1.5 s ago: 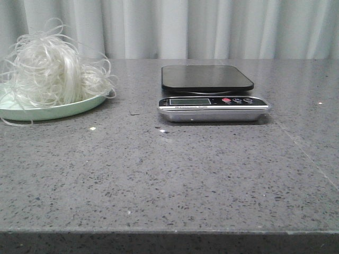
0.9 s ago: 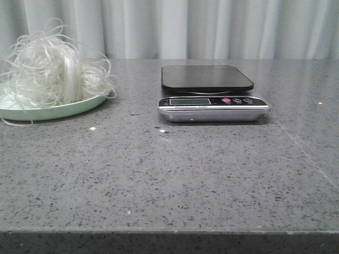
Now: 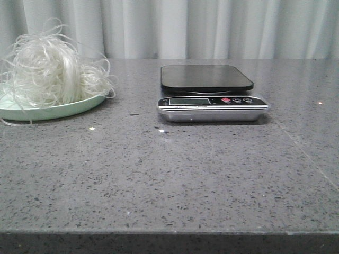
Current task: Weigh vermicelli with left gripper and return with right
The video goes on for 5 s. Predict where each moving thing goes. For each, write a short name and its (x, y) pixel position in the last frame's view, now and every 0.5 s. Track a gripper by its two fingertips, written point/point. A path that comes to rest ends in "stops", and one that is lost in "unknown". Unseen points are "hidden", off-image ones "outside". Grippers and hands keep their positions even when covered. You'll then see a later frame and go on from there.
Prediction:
white vermicelli bundle: (56, 73) (56, 73) (56, 73) (56, 75) (57, 78) hidden hidden hidden (193, 2) (207, 48) (210, 57)
left gripper: outside outside outside outside (68, 77)/(40, 70) outside outside outside outside (213, 60)/(192, 55) outside

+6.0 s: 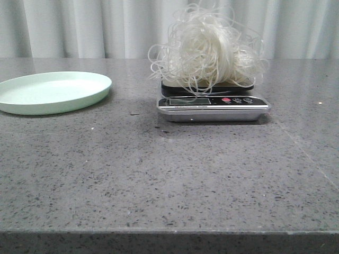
white vermicelli bundle: (208, 55) (208, 55) (208, 55) (208, 55) (208, 55) (208, 55) (208, 58) (203, 47) (194, 19) (150, 18) (59, 53)
right gripper: outside outside outside outside outside outside (195, 29)/(235, 22) outside outside outside (39, 46)/(63, 41)

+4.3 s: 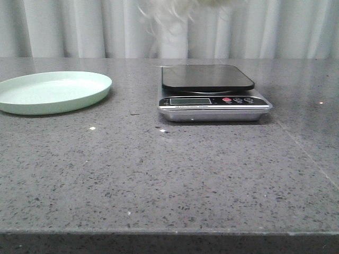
white vermicelli bundle: (188, 3) (96, 39) (52, 67) (52, 74) stops
right gripper: outside (39, 46)/(63, 41) (38, 58)/(63, 52) (33, 47)/(62, 43) outside outside outside outside outside outside outside

